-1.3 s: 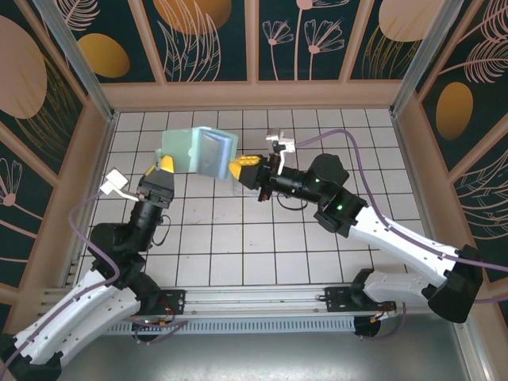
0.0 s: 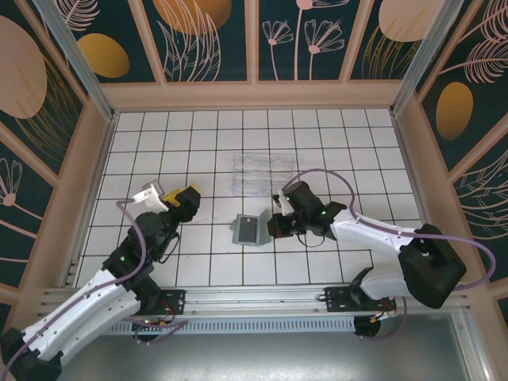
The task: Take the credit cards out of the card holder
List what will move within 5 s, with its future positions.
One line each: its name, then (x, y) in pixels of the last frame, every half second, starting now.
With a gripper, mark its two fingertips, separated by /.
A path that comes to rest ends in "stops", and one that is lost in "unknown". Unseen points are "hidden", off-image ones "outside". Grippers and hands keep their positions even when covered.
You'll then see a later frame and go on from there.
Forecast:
green card holder: (252, 229) (259, 229) (265, 230) (270, 231) stops
black credit card: (248, 229) (253, 230) (258, 230) (263, 230) stops
robot's left gripper: (170, 191)/(185, 184) (224, 189)/(237, 188) (259, 199)/(267, 199) (266, 210)/(267, 210) (255, 216)/(255, 216) (237, 219)/(237, 219) (233, 223)/(233, 223) (248, 201)/(258, 200) (244, 213)/(255, 212) (239, 222)/(249, 221) (242, 224)/(245, 224)
robot's right gripper: (267, 229)/(267, 229) (285, 229)/(292, 229) (290, 208)/(303, 211) (278, 213)/(282, 216) (279, 227)/(282, 230) (282, 230)/(284, 231) (282, 229)/(285, 231) (278, 217)/(281, 219) (277, 218)/(280, 220) (276, 221)/(279, 223) (273, 225)/(277, 227)

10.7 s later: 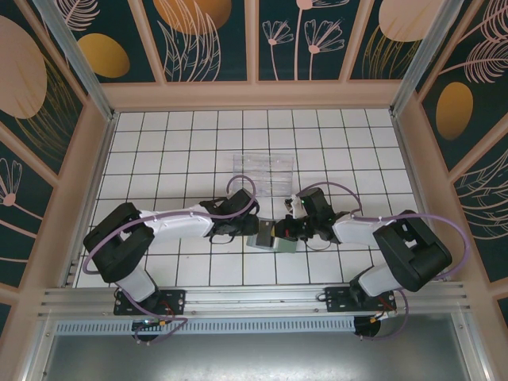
black credit card: (266, 233) (266, 233) (266, 233) (270, 234) (276, 228) (284, 216) (291, 202) (288, 180) (283, 173) (278, 171) (276, 172)
robot's left gripper: (237, 222)/(248, 222) (238, 224)/(250, 224) (238, 225)/(251, 224) (238, 225)/(250, 225) (238, 225)/(250, 225) (238, 224)/(249, 224) (235, 217)/(247, 217) (221, 218)/(233, 217) (217, 216)/(228, 215) stops
robot's right gripper: (272, 233)/(272, 233) (272, 233)/(272, 233) (272, 233)/(272, 233) (275, 234)/(276, 234) (282, 234)/(282, 234) (291, 225)/(292, 225) (293, 202)/(293, 202) (293, 175)/(293, 175) (286, 172)/(286, 172) (276, 168)/(276, 168) (278, 171)/(278, 171)

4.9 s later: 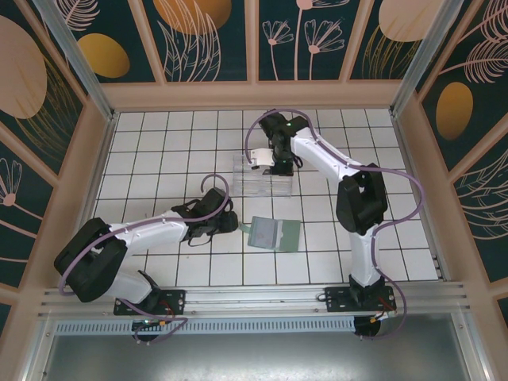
robot's left gripper: (215, 219)/(227, 218) (215, 218)/(226, 217) (214, 218)/(226, 217) (214, 218)/(226, 217) (214, 218)/(226, 216) (214, 217)/(225, 216) (212, 218)/(224, 217) (213, 217)/(224, 216) (226, 209)/(236, 208) (231, 204)/(237, 202) (225, 205)/(232, 204)
robot's right gripper: (277, 170)/(277, 170) (278, 170)/(278, 170) (275, 172)/(275, 172) (278, 175)/(278, 175) (277, 178)/(277, 178) (280, 177)/(280, 177) (277, 174)/(276, 167) (280, 160)/(280, 153) (276, 166)/(282, 160) (262, 213)/(272, 211) (259, 227)/(276, 223)

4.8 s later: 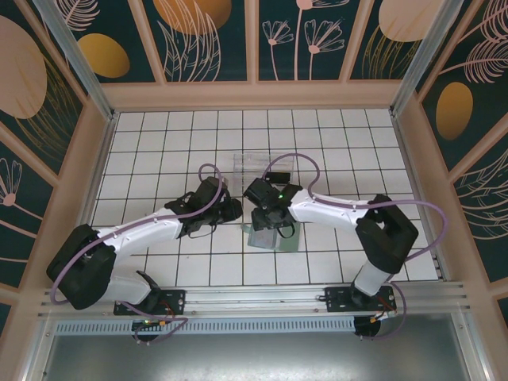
robot's left gripper: (227, 207)/(233, 205) (225, 205)/(232, 203) (225, 204)/(233, 203) (230, 203)/(237, 202) (247, 208)/(250, 208) (236, 214)/(237, 213) (231, 212)/(231, 212) (231, 212)/(231, 212) (233, 209)/(234, 209) (236, 209)/(236, 209) (252, 218)/(253, 218)
robot's right gripper: (259, 223)/(276, 219) (257, 229)/(274, 225) (262, 229)/(279, 225) (278, 233)/(295, 230) (297, 226)/(314, 226) (268, 230)/(283, 229) (255, 230)/(272, 227) (259, 232)/(275, 229) (272, 234)/(285, 232) (273, 229)/(275, 229) (270, 223)/(273, 223)

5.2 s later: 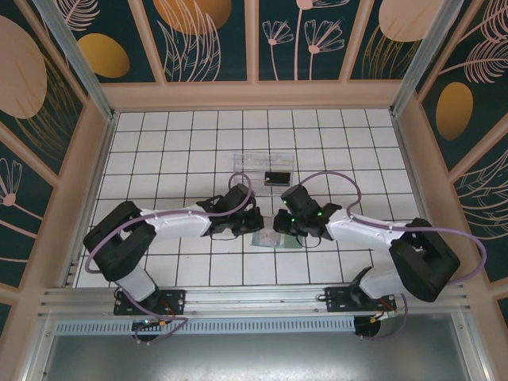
robot's left gripper: (257, 221)/(257, 221) (266, 221)/(267, 221) (282, 216)/(283, 216) (285, 225)/(287, 225) (261, 214)/(269, 213) (248, 224)/(260, 223) (250, 226)/(260, 224) (251, 226)/(258, 225) stops
robot's right gripper: (275, 225)/(278, 225) (274, 223)/(279, 224) (299, 200)/(309, 204) (303, 203)/(314, 207) (285, 217)/(295, 221) (276, 225)/(284, 229) (275, 229)/(281, 231) (275, 231)/(280, 233) (277, 232)/(280, 234) (276, 233)/(279, 234) (275, 229)/(277, 230)

